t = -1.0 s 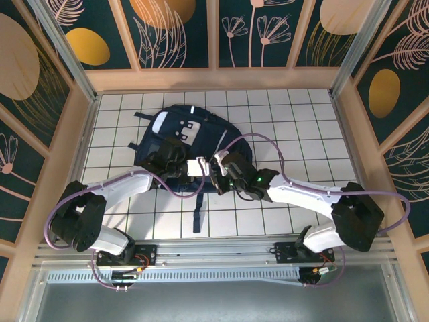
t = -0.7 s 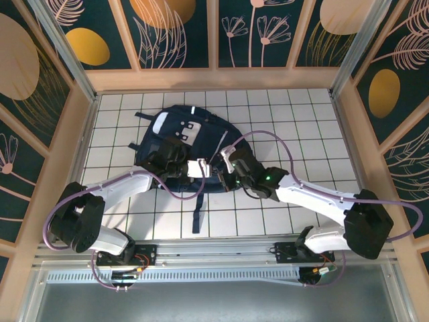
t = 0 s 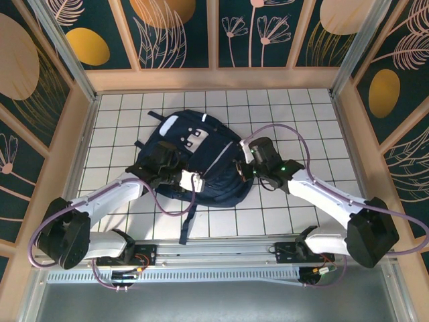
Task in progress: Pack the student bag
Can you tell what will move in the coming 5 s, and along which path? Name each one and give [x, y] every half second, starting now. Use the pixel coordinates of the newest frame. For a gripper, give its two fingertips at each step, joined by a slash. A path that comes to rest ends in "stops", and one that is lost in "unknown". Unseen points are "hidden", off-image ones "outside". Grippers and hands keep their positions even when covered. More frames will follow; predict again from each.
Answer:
navy blue backpack: [196, 160] [206, 154] [215, 153] [217, 153] [214, 152] [212, 150] [209, 149] [207, 150] [204, 151] [204, 151] [205, 158]
robot's left gripper: [201, 178]/[200, 179] [190, 158]/[189, 167] [192, 153]/[191, 167] [209, 159]/[210, 171] [210, 166]/[210, 175] [205, 166]/[205, 167] [189, 152]/[190, 164] [204, 155]/[205, 172] [207, 163]/[207, 163] [206, 164]/[206, 165] [203, 171]/[203, 171]
robot's right gripper: [240, 165]/[240, 165] [230, 174]/[230, 174] [224, 176]/[224, 176] [224, 176]/[224, 176] [224, 175]/[224, 175] [232, 171]/[232, 171] [236, 170]/[236, 170] [222, 169]/[222, 169] [220, 169]/[220, 169] [234, 163]/[234, 163] [243, 156]/[243, 156]

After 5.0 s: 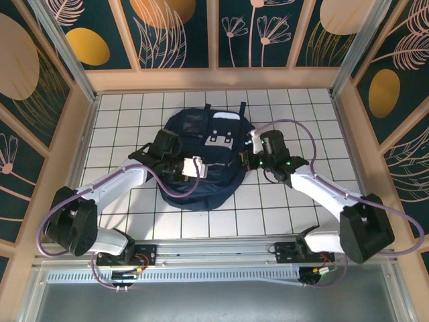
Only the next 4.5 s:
navy blue backpack: [205, 158] [206, 160] [205, 160] [207, 160] [216, 161] [221, 161] stops
robot's left gripper: [203, 171]/[203, 172] [204, 156]/[205, 175] [148, 132]/[172, 133] [159, 175]/[177, 168] [182, 181]/[199, 174] [164, 158]/[183, 149] [132, 140]/[156, 140] [123, 144]/[148, 144] [117, 147]/[141, 146] [116, 147]/[140, 144]
robot's right gripper: [244, 155]/[244, 155] [246, 152]/[257, 151] [243, 138]/[264, 143] [239, 171]/[246, 174] [257, 164]/[257, 164] [264, 152]/[274, 157] [289, 139]/[313, 143] [290, 157]/[313, 160] [291, 143]/[314, 147] [291, 143]/[314, 147]

